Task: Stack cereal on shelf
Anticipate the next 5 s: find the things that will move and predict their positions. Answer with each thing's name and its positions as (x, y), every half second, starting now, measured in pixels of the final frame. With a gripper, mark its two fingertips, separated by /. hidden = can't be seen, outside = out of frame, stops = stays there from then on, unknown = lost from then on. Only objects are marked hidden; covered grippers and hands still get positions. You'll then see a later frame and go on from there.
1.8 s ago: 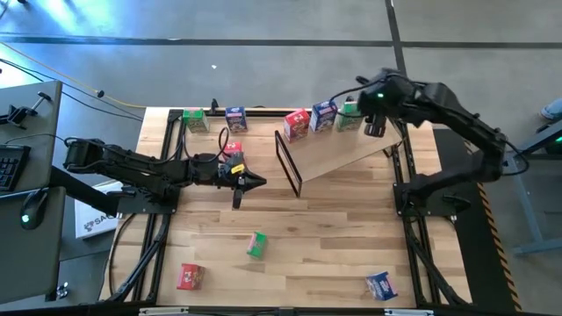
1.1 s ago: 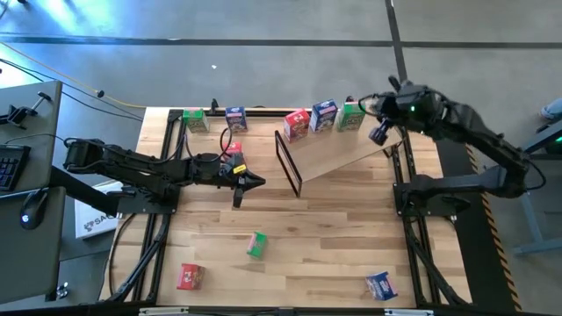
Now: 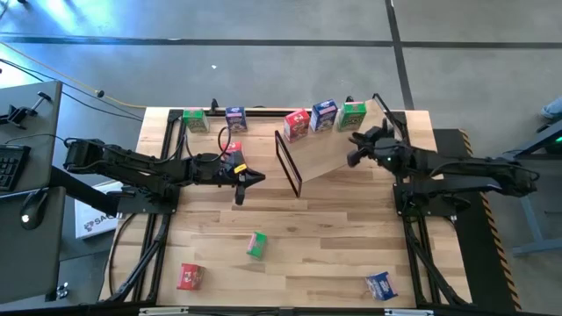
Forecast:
robot's left gripper: (265, 176)/(265, 177) (265, 176)/(265, 177) (265, 176)/(265, 177) (264, 176)/(264, 177) (265, 193)/(265, 193) (262, 201)/(262, 202) (255, 222)/(260, 230) (250, 244)/(264, 254) (243, 244)/(259, 253) (247, 245)/(263, 254) (250, 244)/(261, 252)
robot's right gripper: (352, 134)/(352, 134) (351, 126)/(351, 126) (348, 124)/(348, 124) (345, 123)/(345, 123) (334, 149)/(334, 149) (327, 174)/(327, 174) (331, 174)/(331, 174) (330, 179)/(330, 179) stops

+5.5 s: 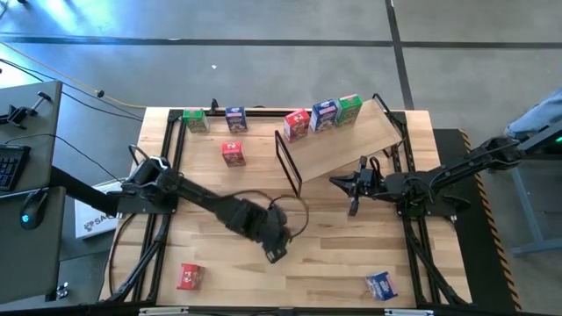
green cereal box: hidden (299, 219) (299, 221) (298, 224) (292, 230) (295, 231) (300, 231) (303, 232) (303, 231) (311, 225) (338, 176)
robot's left gripper: (272, 230)/(277, 239) (293, 213)/(296, 223) (293, 217)/(296, 227) (294, 217)/(297, 231) (276, 221)/(277, 230) (278, 234)/(278, 236) (288, 228)/(288, 229) (292, 226)/(292, 227) (290, 225)/(290, 226) (282, 215)/(282, 216) (267, 200)/(267, 201)
robot's right gripper: (330, 179)/(330, 179) (330, 179)/(330, 179) (330, 178)/(330, 178) (330, 180)/(330, 180) (328, 197)/(329, 189) (318, 215)/(318, 203) (310, 232)/(308, 213) (307, 240)/(306, 221) (305, 238)/(305, 225) (310, 233)/(309, 223) (345, 184)/(344, 174)

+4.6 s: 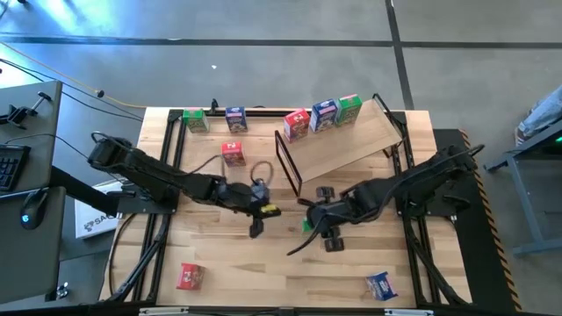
green cereal box: (313, 224) (344, 164) (353, 134) (353, 125) (352, 127) (352, 128) (352, 128) (352, 127) (353, 126) stops
robot's left gripper: (280, 211)/(281, 212) (266, 200)/(267, 201) (267, 199)/(267, 200) (267, 199)/(267, 200) (267, 199)/(267, 200) (266, 197)/(266, 198) stops
robot's right gripper: (315, 230)/(314, 220) (349, 169)/(347, 159) (354, 141)/(353, 132) (354, 135)/(354, 124) (357, 127)/(357, 113) (362, 133)/(366, 124) (358, 144)/(358, 143) (355, 142)/(355, 142) (357, 137)/(357, 137) (351, 145)/(351, 145) (352, 137)/(352, 137)

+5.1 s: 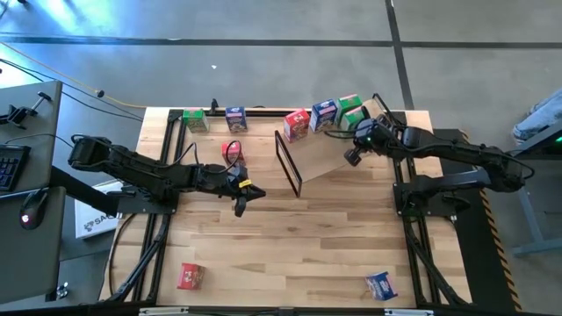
robot's left gripper: (265, 194)/(266, 195) (265, 194)/(266, 195) (265, 194)/(266, 195) (266, 193)/(266, 194) (262, 169)/(262, 170) (241, 128)/(242, 129) (237, 114)/(241, 124) (235, 106)/(239, 119) (232, 107)/(236, 119) (232, 112)/(233, 119) (224, 110)/(226, 118)
robot's right gripper: (352, 136)/(352, 136) (349, 137)/(349, 137) (349, 133)/(349, 133) (350, 138)/(350, 138) (349, 150)/(349, 150) (348, 155)/(348, 155) stops

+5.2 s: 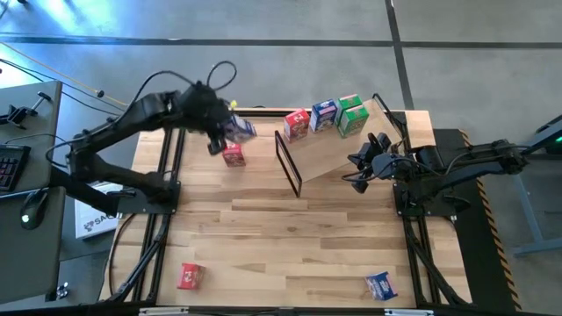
blue cereal box: (239, 129) (264, 196) (280, 209) (295, 222) (297, 225) (287, 226) (284, 227) (291, 224) (295, 225) stops
robot's left gripper: (229, 123)/(232, 131) (259, 186)/(260, 194) (285, 208)/(285, 216) (293, 214)/(293, 222) (297, 213)/(297, 226) (289, 215)/(287, 224) (266, 237)/(266, 238) (279, 234)/(279, 235) (286, 226)/(286, 227) (294, 218)/(294, 219) (285, 218)/(284, 219)
robot's right gripper: (348, 157)/(348, 157) (349, 162)/(349, 162) (348, 167)/(348, 167) (348, 169)/(348, 169) (348, 170)/(348, 170) (345, 175)/(346, 172) (322, 200)/(324, 189) (311, 227)/(311, 211) (305, 234)/(302, 216) (312, 229)/(310, 216) (313, 224)/(312, 214)

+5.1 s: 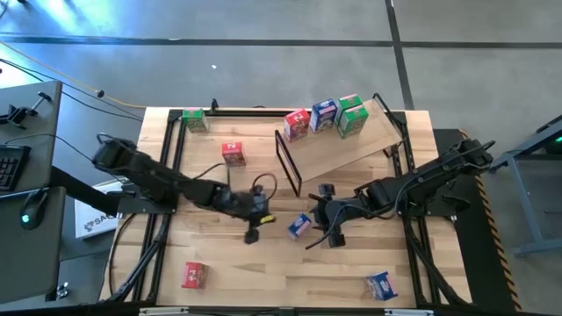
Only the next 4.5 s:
blue cereal box: (299, 226) (299, 226) (298, 226) (297, 226) (303, 224) (315, 187) (327, 128) stops
robot's left gripper: (275, 220)/(275, 221) (280, 233)/(280, 234) (285, 228)/(285, 229) (286, 223)/(286, 224) (277, 213)/(277, 214) (275, 212)/(275, 213) (271, 212)/(271, 213) (272, 210)/(271, 211) (272, 210)/(272, 211) (273, 203)/(273, 204)
robot's right gripper: (312, 227)/(310, 214) (304, 233)/(298, 217) (303, 230)/(297, 215) (303, 230)/(300, 218) (305, 230)/(302, 221) (329, 190)/(325, 180) (332, 143)/(330, 133) (331, 139)/(329, 130) (333, 135)/(331, 121) (337, 131)/(338, 119)

